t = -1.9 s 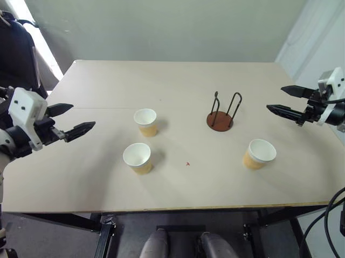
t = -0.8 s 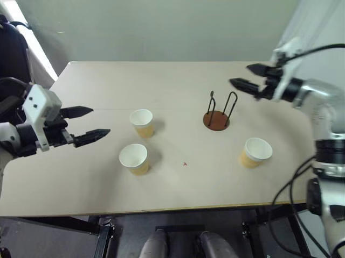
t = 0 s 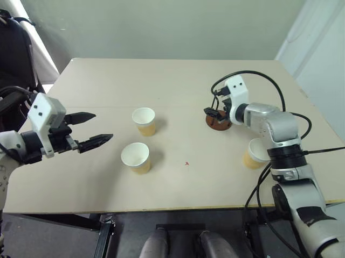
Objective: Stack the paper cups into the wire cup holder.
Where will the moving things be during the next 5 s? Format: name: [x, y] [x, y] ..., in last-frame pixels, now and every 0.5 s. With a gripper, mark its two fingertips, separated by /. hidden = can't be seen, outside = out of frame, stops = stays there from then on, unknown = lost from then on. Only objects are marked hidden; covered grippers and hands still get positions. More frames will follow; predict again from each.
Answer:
wire cup holder with wooden base: [222, 112] [222, 112] [201, 109] [190, 140] [187, 153] stops
yellow and white paper cup: [259, 154] [259, 154] [259, 154] [259, 154] [259, 154] [259, 154] [259, 154] [259, 154] [259, 154] [256, 151] [229, 98]
left gripper: [96, 115]/[114, 135] [95, 116]/[113, 135] [94, 112]/[113, 132] [97, 113]/[115, 133] [96, 116]/[114, 135] [96, 117]/[114, 136] [97, 106]/[114, 127] [133, 116]/[139, 144] [141, 127]/[144, 155] [136, 129]/[140, 157] [127, 128]/[133, 156]
right gripper: [215, 98]/[204, 110] [214, 105]/[210, 112] [199, 104]/[197, 108] [192, 142]/[192, 146] [190, 159]/[191, 164] [188, 155]/[193, 170] [196, 128]/[206, 155] [244, 137]/[249, 165] [251, 145]/[254, 171] [254, 151]/[251, 162] [244, 96]/[229, 111]

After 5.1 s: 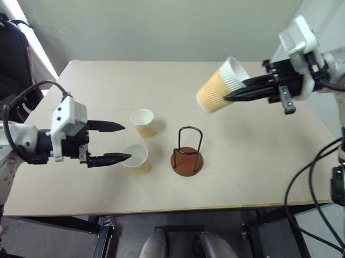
yellow and white paper cup: [223, 85] [201, 117] [191, 141] [189, 150] [185, 150] [187, 150] [189, 150] [192, 150] [192, 150] [196, 150] [196, 150]
yellow and white paper cup: [137, 158] [137, 158] [137, 158] [137, 158] [137, 158] [137, 159] [139, 152] [179, 108] [189, 122] [193, 137] [196, 147]
yellow and white paper cup: [144, 122] [144, 122] [144, 122] [147, 121] [143, 123] [146, 123] [147, 122] [152, 121] stops
left gripper: [125, 128]/[132, 155] [124, 128]/[131, 157] [121, 127]/[129, 156] [126, 134]/[130, 162] [141, 163]/[138, 193] [140, 163]/[140, 174] [140, 156]/[143, 162] [177, 113]/[182, 122] [187, 127]/[190, 137] [191, 131]/[185, 143] [198, 102]/[187, 133]
right gripper: [241, 82]/[223, 98] [210, 118]/[200, 130] [195, 126]/[195, 144] [214, 105]/[218, 134] [260, 95]/[267, 124] [260, 106]/[261, 135] [263, 105]/[263, 133] [265, 105]/[262, 134] [267, 106]/[261, 135] stops

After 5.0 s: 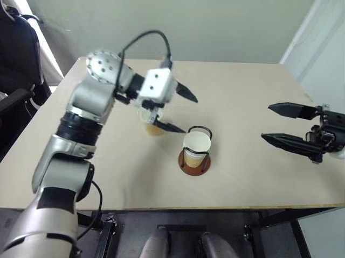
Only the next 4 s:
yellow and white paper cup: [152, 121] [155, 121] [154, 118] [165, 117] [193, 126] [195, 127] [197, 139] [192, 140] [194, 139]
left gripper: [198, 102]/[187, 133] [166, 108]/[164, 133] [157, 117]/[158, 127] [165, 121]/[167, 126] [188, 128]/[191, 137] [191, 129]/[193, 137] [206, 120]/[189, 148] [153, 100]/[152, 128] [112, 123]/[117, 145]
right gripper: [268, 107]/[261, 135] [267, 106]/[261, 134] [267, 107]/[260, 135] [267, 108]/[261, 136] [267, 110]/[261, 139] [270, 111]/[261, 140] [268, 109]/[260, 138] [269, 119]/[264, 147] [279, 123]/[274, 147]

